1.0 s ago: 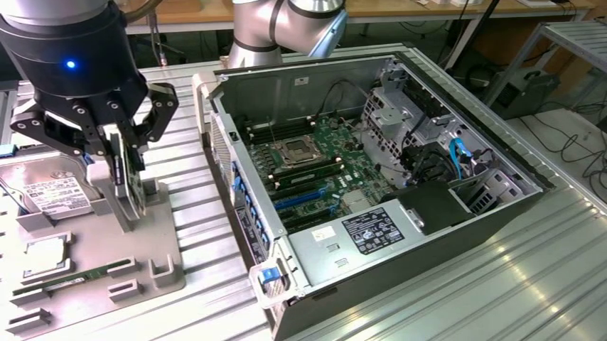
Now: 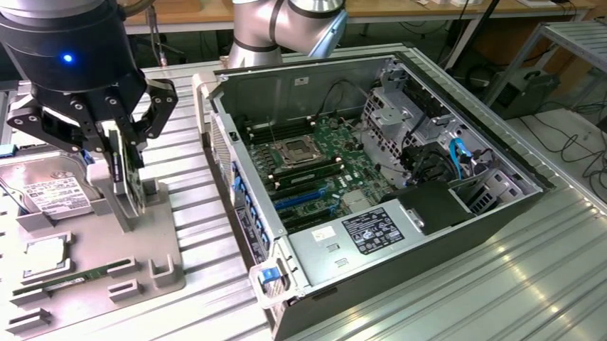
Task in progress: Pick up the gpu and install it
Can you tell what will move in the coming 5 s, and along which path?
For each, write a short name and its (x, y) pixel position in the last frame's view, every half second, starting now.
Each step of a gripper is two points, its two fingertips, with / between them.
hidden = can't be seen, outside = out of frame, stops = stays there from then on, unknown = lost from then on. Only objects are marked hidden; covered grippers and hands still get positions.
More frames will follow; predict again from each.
graphics card: (126, 172) (125, 170) (124, 168) (124, 166) (123, 164) (121, 162) (120, 160) (119, 158) (119, 156) (117, 154) (115, 151)
gripper: (138, 165)/(120, 169) (137, 164)/(119, 167) (136, 161)/(118, 165) (136, 159)/(117, 163) (135, 157)/(116, 161) (134, 155)/(115, 159) (133, 153)/(114, 157) (132, 151)/(113, 155) (131, 148)/(112, 152) (131, 146)/(111, 150) (129, 143)/(110, 147)

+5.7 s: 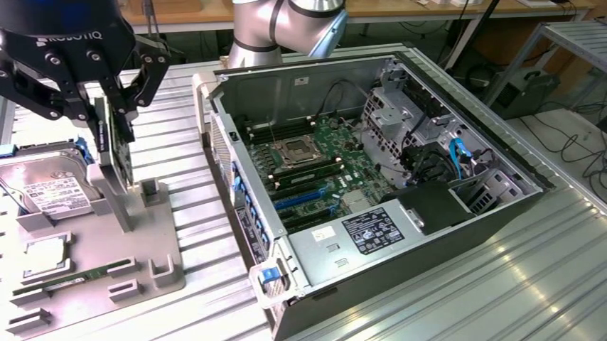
graphics card: (114, 147) (113, 144) (111, 141) (110, 138) (109, 136) (109, 134) (108, 131) (107, 129) (105, 126) (104, 122) (102, 118)
gripper: (128, 139)/(108, 143) (127, 137)/(107, 140) (126, 134)/(106, 138) (125, 131)/(104, 135) (124, 129)/(104, 133) (123, 127)/(102, 131) (123, 126)/(102, 129) (122, 124)/(101, 127) (121, 121)/(100, 125) (120, 118)/(98, 122) (118, 114)/(96, 118)

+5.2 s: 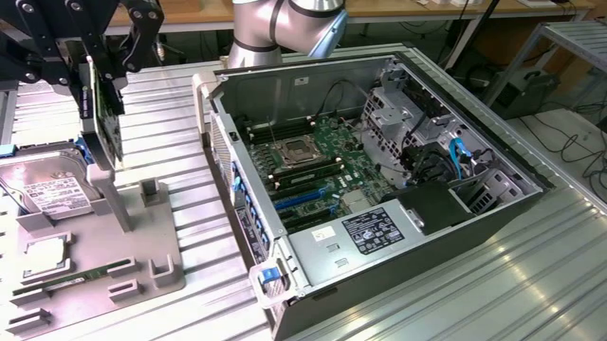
graphics card: (101, 117) (99, 110) (97, 107) (96, 105) (99, 104) (105, 103) (112, 102) (118, 101) (122, 100) (127, 99) (131, 97)
gripper: (117, 112)/(95, 116) (115, 107)/(93, 110) (113, 102)/(90, 106) (113, 102)/(90, 105) (116, 102)/(93, 105) (122, 101)/(100, 104) (128, 100)/(105, 103) (132, 99)/(110, 102) (136, 99)/(114, 102) (140, 98)/(119, 101) (144, 98)/(123, 101)

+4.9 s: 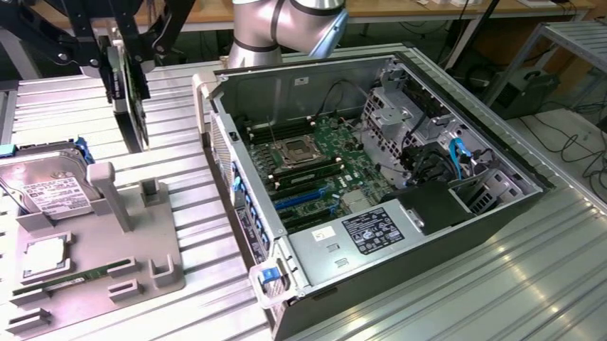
graphics card: (130, 98) (136, 96) (142, 95) (147, 95) (154, 93) (161, 92) (167, 91) (172, 90) (176, 89) (181, 89) (184, 88)
gripper: (143, 98)/(122, 101) (149, 97)/(128, 100) (156, 96)/(135, 99) (159, 96)/(138, 99) (164, 95)/(143, 98) (169, 94)/(149, 97) (177, 93)/(156, 96) (183, 92)/(163, 95) (186, 92)/(167, 95) (189, 92)/(170, 94) (193, 91)/(173, 94)

